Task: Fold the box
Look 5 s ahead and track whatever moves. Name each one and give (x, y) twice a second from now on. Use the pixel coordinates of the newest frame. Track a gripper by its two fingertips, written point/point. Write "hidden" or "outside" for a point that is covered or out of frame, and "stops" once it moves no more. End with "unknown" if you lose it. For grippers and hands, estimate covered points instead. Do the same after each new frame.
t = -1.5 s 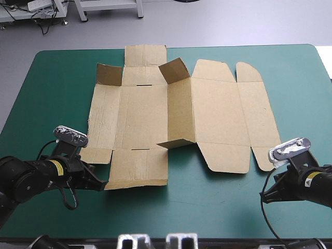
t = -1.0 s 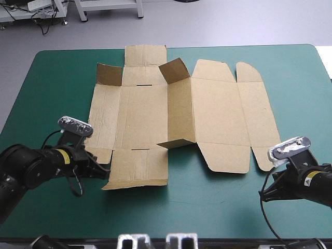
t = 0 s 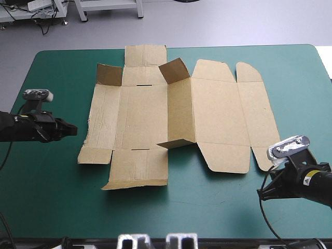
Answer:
brown cardboard box: (177, 117) (177, 117) (177, 117) (178, 117) (178, 116) (185, 114) (202, 117) (195, 130) (188, 143) (179, 151) (172, 151)
left gripper: (77, 128)/(77, 133) (80, 128)/(75, 135) (82, 128)/(74, 138) (97, 128)/(86, 137) (115, 127)/(102, 135) (117, 126)/(115, 128) (131, 107)/(129, 109) (135, 97)/(134, 100) (139, 87)/(139, 90) (139, 81)/(139, 84) (140, 81)/(139, 84)
right gripper: (270, 174)/(272, 172) (270, 174)/(272, 172) (270, 174)/(271, 172) (269, 175)/(270, 172) (267, 176)/(269, 173) (267, 175)/(268, 173) (266, 174)/(268, 172) (266, 129)/(268, 126) (267, 83)/(269, 79) (260, 50)/(262, 46) (249, 47)/(251, 43)

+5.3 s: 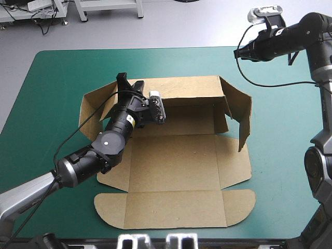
left gripper: (141, 81)/(140, 85) (142, 82)/(141, 86) (143, 83)/(143, 87) (145, 85)/(144, 88) (146, 86)/(145, 89) (145, 85)/(144, 88) (146, 85)/(145, 89) (146, 85)/(146, 89) (148, 86)/(147, 90) stops
right gripper: (248, 48)/(250, 44) (242, 67)/(243, 63) (235, 86)/(236, 83) (229, 106)/(229, 102) (228, 125)/(227, 115) (230, 139)/(227, 117) (229, 140)/(232, 118) (227, 140)/(236, 119) (223, 136)/(235, 117) (214, 126)/(228, 112) (211, 119)/(227, 109)

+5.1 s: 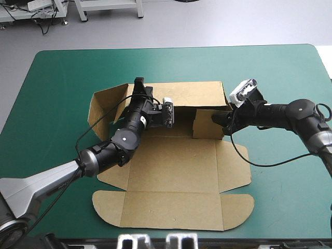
brown cardboard box: (170, 153) (170, 153) (170, 154) (187, 144) (204, 134) (216, 147) (229, 151) (220, 158) (215, 149) (213, 146) (213, 145)
left gripper: (150, 87)/(149, 90) (150, 87)/(150, 90) (154, 85)/(154, 92) (150, 89)/(156, 90) (145, 93)/(158, 88) (121, 96)/(143, 104) (104, 93)/(130, 100) (75, 84)/(93, 87) (67, 80)/(81, 82) (66, 76)/(81, 78) (65, 74)/(80, 76)
right gripper: (211, 117)/(227, 109) (215, 120)/(227, 112) (213, 113)/(219, 110) (228, 100)/(233, 97) (243, 87)/(248, 85) (253, 89)/(258, 86) (266, 90)/(270, 86) (253, 97)/(258, 94) (237, 90)/(243, 87) (240, 81)/(249, 80) (233, 90)/(247, 86)

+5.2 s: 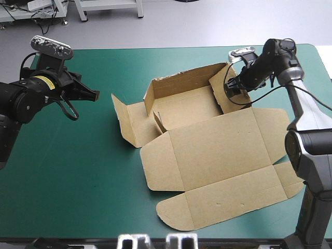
brown cardboard box: (213, 145) (211, 146) (218, 135) (217, 121) (212, 106) (206, 90) (205, 86) (208, 92) (210, 98) (212, 95) (210, 93)
left gripper: (65, 74)/(80, 76) (67, 79)/(81, 81) (68, 80)/(82, 83) (71, 79)/(83, 82) (78, 75)/(84, 79) (84, 72)/(86, 76) (99, 70)/(99, 75) (121, 70)/(121, 74) (144, 70)/(144, 73) (150, 64)/(154, 68) (143, 56)/(152, 58)
right gripper: (229, 95)/(245, 91) (233, 98)/(238, 96) (241, 81)/(245, 79) (249, 65)/(254, 62) (258, 50)/(262, 48) (267, 35)/(271, 33) (265, 32)/(269, 30) (254, 38)/(259, 36) (244, 43)/(248, 41) (239, 40)/(244, 38) (236, 39)/(241, 37)

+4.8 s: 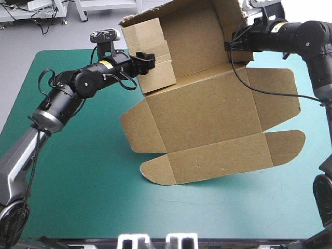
brown cardboard box: (209, 91) (212, 95) (200, 110) (191, 125) (195, 133) (195, 145) (189, 156) stops
left gripper: (141, 53)/(154, 56) (146, 62)/(150, 63) (139, 69)/(143, 70) (134, 77)/(138, 78) (140, 92)/(143, 92) (144, 104)/(148, 104) (146, 109)/(150, 109) (143, 109)/(151, 111) (127, 92)/(141, 95) (112, 95)/(126, 99) (96, 113)/(108, 117)
right gripper: (236, 38)/(240, 36) (237, 41)/(242, 39) (232, 63)/(237, 62) (228, 83)/(233, 82) (227, 87)/(231, 86) (226, 98)/(231, 97) (227, 112)/(231, 112) (225, 115)/(234, 114) (219, 94)/(234, 91) (216, 90)/(235, 87) (216, 98)/(235, 95)

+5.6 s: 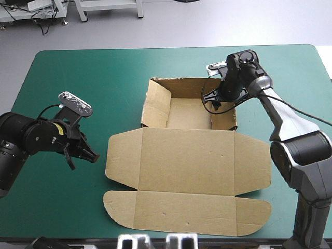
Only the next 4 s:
brown cardboard box: (188, 157) (189, 159) (220, 148) (281, 128) (284, 128) stops
left gripper: (78, 133)/(86, 139) (78, 134)/(85, 140) (78, 134)/(85, 140) (78, 134)/(85, 140) (78, 134)/(85, 140) (78, 133)/(85, 139) (78, 131)/(86, 136) (82, 131)/(90, 137) (94, 144)/(102, 150)
right gripper: (216, 108)/(236, 104) (224, 108)/(228, 107) (244, 89)/(248, 88) (328, 91)/(331, 91) (329, 90)/(331, 92) (326, 83)/(331, 85) outside (261, 50)/(272, 42) (227, 123)/(235, 113)

